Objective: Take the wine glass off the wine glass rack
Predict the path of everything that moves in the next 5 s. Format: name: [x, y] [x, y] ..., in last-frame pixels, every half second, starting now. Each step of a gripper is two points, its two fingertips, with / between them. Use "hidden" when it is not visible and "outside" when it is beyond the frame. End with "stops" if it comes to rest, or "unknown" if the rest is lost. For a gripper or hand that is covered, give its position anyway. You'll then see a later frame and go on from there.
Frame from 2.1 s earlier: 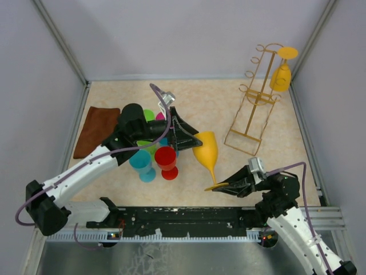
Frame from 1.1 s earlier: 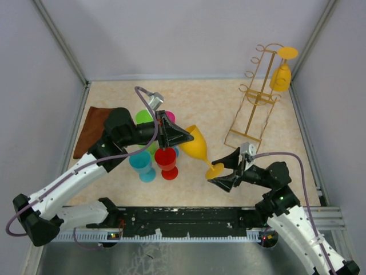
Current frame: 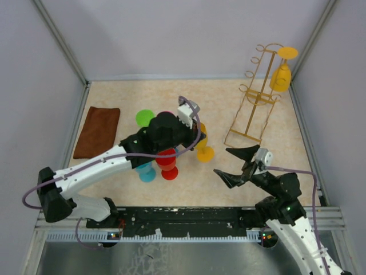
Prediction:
yellow plastic wine glass: [201, 140] [194, 140] stops
yellow plastic wine glass: [283, 70] [283, 70] [283, 70] [283, 70] [283, 70] [283, 70] [283, 70] [283, 70] [283, 70] [283, 70] [290, 69]
robot's left gripper: [205, 134]/[205, 134] [205, 135]/[205, 135] [201, 133]/[202, 134] [196, 130]/[205, 134] [174, 121]/[190, 128] [152, 125]/[170, 132] [144, 124]/[161, 127] [138, 126]/[154, 130] stops
robot's right gripper: [214, 168]/[226, 148] [218, 164]/[232, 145] [219, 160]/[234, 143] [223, 157]/[239, 141] [224, 129]/[243, 117] [232, 77]/[257, 74] [281, 57]/[297, 69] [293, 52]/[303, 63] [292, 53]/[299, 62] [294, 54]/[297, 58] [297, 52]/[297, 53]

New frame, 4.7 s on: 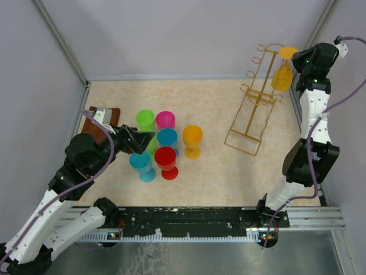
yellow plastic wine glass: [284, 70] [293, 68] [297, 67] [300, 67] [307, 69] [302, 81] [257, 112] [230, 141] [223, 151] [215, 153] [207, 153]
robot's left gripper: [137, 128]/[153, 132] [137, 129]/[153, 132] [137, 129]/[152, 132] [137, 129]/[152, 132] [136, 130]/[151, 133] [139, 132]/[152, 137] [140, 135]/[151, 140] [157, 136]/[166, 142] [187, 148]/[190, 159] [212, 154]/[214, 161] [206, 160]/[206, 160]
robot's right gripper: [295, 54]/[297, 56] [298, 51]/[298, 52] [301, 49]/[301, 50] [304, 51]/[304, 51] [311, 51]/[312, 52] [307, 72]/[307, 72] [251, 130]/[251, 129] [235, 150]/[235, 150] [230, 152]/[230, 151] [217, 154]/[217, 154] [212, 160]/[213, 155]

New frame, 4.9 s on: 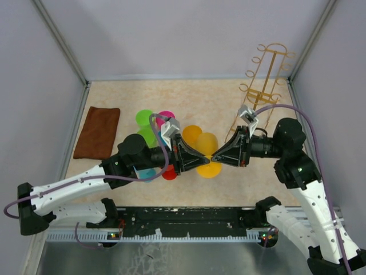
yellow plastic wine glass: [208, 154] [206, 150] [204, 146] [201, 150] [199, 158] [197, 164] [196, 165] [195, 168] [192, 175] [191, 170] [189, 161]
robot's left gripper: [209, 159]/[209, 159] [202, 156]/[202, 156] [207, 155]/[207, 155] [198, 147]/[202, 157] [181, 139]/[193, 153] [171, 130]/[185, 139] [183, 142]/[188, 155] [186, 150]/[187, 157] [183, 167]/[183, 167] [181, 165]/[181, 165] [176, 154]/[176, 154]
robot's right gripper: [212, 157]/[212, 155] [215, 170]/[215, 162] [206, 167]/[206, 164] [203, 170]/[203, 169] [204, 184]/[204, 183] [207, 193]/[207, 193] [207, 194]/[207, 194] [207, 197]/[207, 196] [206, 197]/[206, 196] [205, 193]/[203, 185] [211, 195]/[210, 171]

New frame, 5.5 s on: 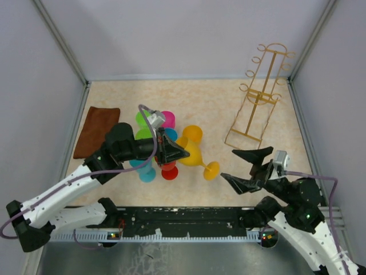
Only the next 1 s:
yellow plastic wine glass: [194, 156] [202, 163] [195, 161]
robot's left gripper: [189, 154]/[189, 154] [208, 165]/[208, 165] [202, 160]/[206, 164]
robot's right gripper: [222, 171]/[233, 150] [244, 152]/[260, 139] [247, 148]/[265, 139]

